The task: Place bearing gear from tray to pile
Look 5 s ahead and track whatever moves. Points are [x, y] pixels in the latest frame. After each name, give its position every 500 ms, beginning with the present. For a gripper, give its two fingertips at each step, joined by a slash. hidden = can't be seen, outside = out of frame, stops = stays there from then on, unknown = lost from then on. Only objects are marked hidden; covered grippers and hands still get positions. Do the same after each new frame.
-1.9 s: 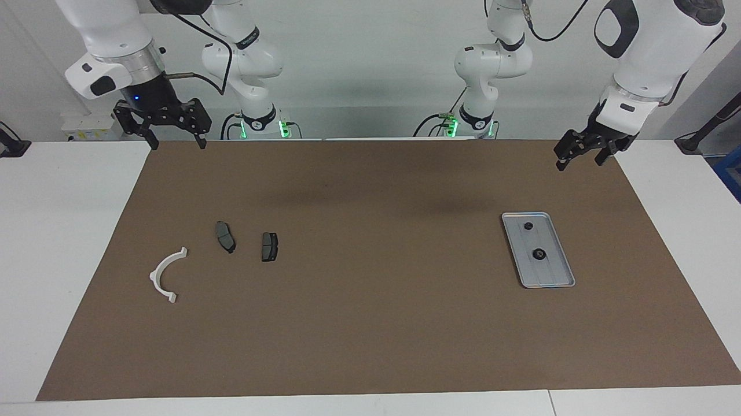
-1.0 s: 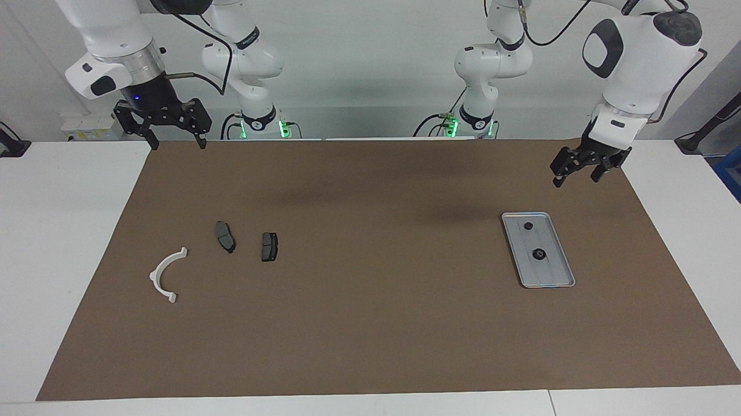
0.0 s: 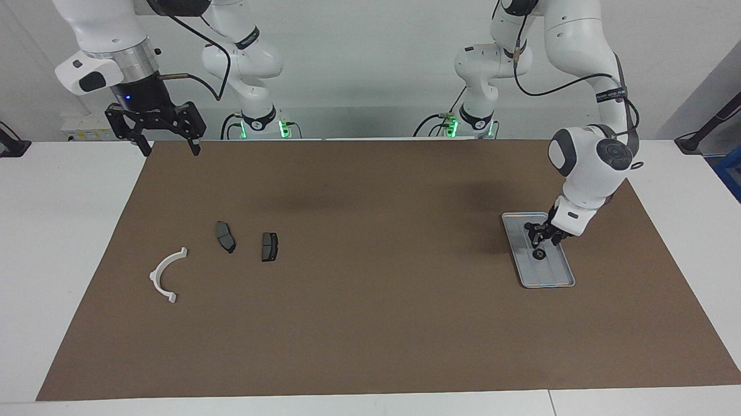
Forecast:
larger black bearing gear: [540, 254] [540, 254] [540, 254] [540, 254] [519, 254] [456, 252] [394, 246] stops
robot's left gripper: [536, 247]/[555, 243] [538, 258]/[557, 254] [539, 259]/[556, 255] [536, 259]/[553, 255] [536, 257]/[546, 255] [448, 252]/[458, 248] [392, 249]/[402, 245] [395, 250]/[404, 246] [422, 248]/[449, 237] [502, 223]/[531, 220] [519, 222]/[546, 220]
robot's right gripper: [150, 154]/[195, 153] [151, 154]/[196, 154] [151, 155]/[197, 154] [151, 154]/[196, 153] [155, 153]/[200, 152] [165, 152]/[211, 149] [174, 150]/[219, 147] [184, 144]/[227, 144] [192, 143]/[235, 143] [238, 144]/[278, 147] [305, 171]/[341, 176]

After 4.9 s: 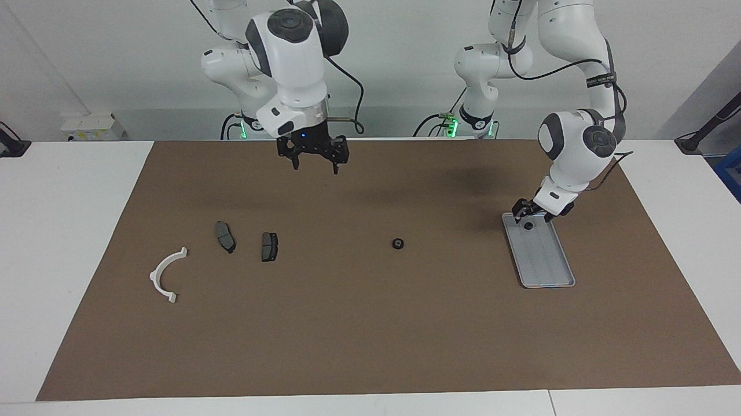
larger black bearing gear: [397, 244] [397, 244] [397, 244] [397, 244] [397, 244] [397, 244] [396, 244] [394, 244] [379, 244] [309, 253] [223, 279]
smaller black bearing gear: [528, 225] [528, 225] [528, 225] [528, 225] [528, 225] [527, 225] [523, 222] [520, 220] [504, 219] [449, 231] [390, 250]
robot's left gripper: [519, 221]/[547, 220] [518, 223]/[539, 221] [521, 226]/[541, 224] [523, 226]/[541, 224] [522, 226]/[538, 225] [523, 226]/[535, 225] [526, 226]/[534, 225] [538, 217]/[546, 216] [493, 219]/[501, 217] [400, 243]/[408, 240] [389, 252]/[396, 249]
robot's right gripper: [296, 166]/[332, 171] [350, 199]/[382, 206] [375, 223]/[405, 232] [383, 237]/[413, 245] [386, 239]/[413, 247] [387, 241]/[413, 248] [392, 244]/[408, 248] [394, 245]/[405, 248] [367, 245]/[379, 248] [272, 251]/[287, 251] [214, 280]/[229, 278]

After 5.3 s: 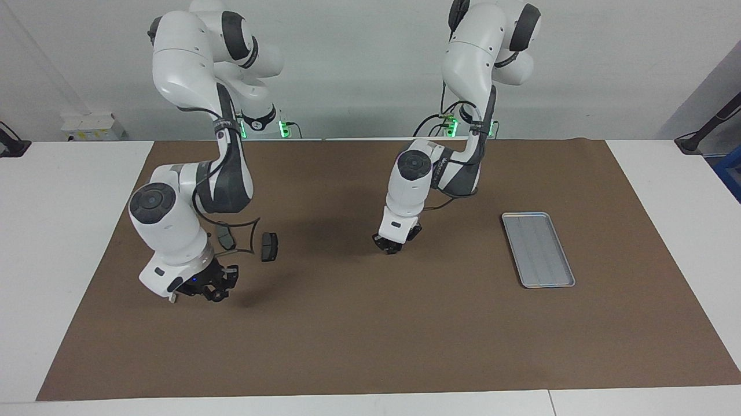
robot's left gripper: [389, 253]/[399, 249] [459, 238]/[487, 224] [547, 185]/[577, 173] [554, 184]/[584, 174] [547, 173]/[579, 165] [548, 163]/[581, 156] stops
robot's right gripper: [211, 298]/[225, 295] [216, 309]/[229, 307] [217, 310]/[230, 308] [225, 292]/[262, 284] [320, 226]/[356, 228] [375, 216]/[407, 221] [376, 236]/[406, 241] [378, 242]/[408, 248] [374, 248]/[404, 253] [377, 250]/[402, 255] [387, 253]/[397, 255]

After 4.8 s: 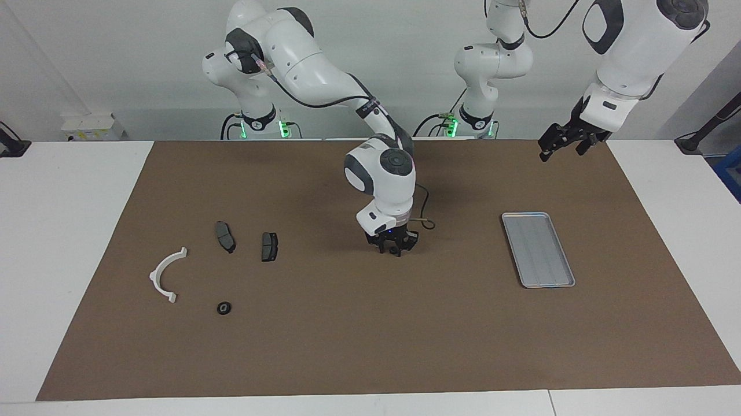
smaller black bearing gear: [393, 250] [370, 253] [347, 256] [296, 274] [273, 292] [261, 302] stops
robot's right gripper: [383, 252]/[399, 255] [388, 253]/[396, 254] [368, 253]/[377, 254] [279, 280]/[289, 280] [256, 305]/[265, 304] [252, 306]/[270, 303] [240, 304]/[277, 298] [230, 300]/[268, 295] [206, 255]/[247, 252] [175, 170]/[220, 169] [161, 142]/[205, 142]

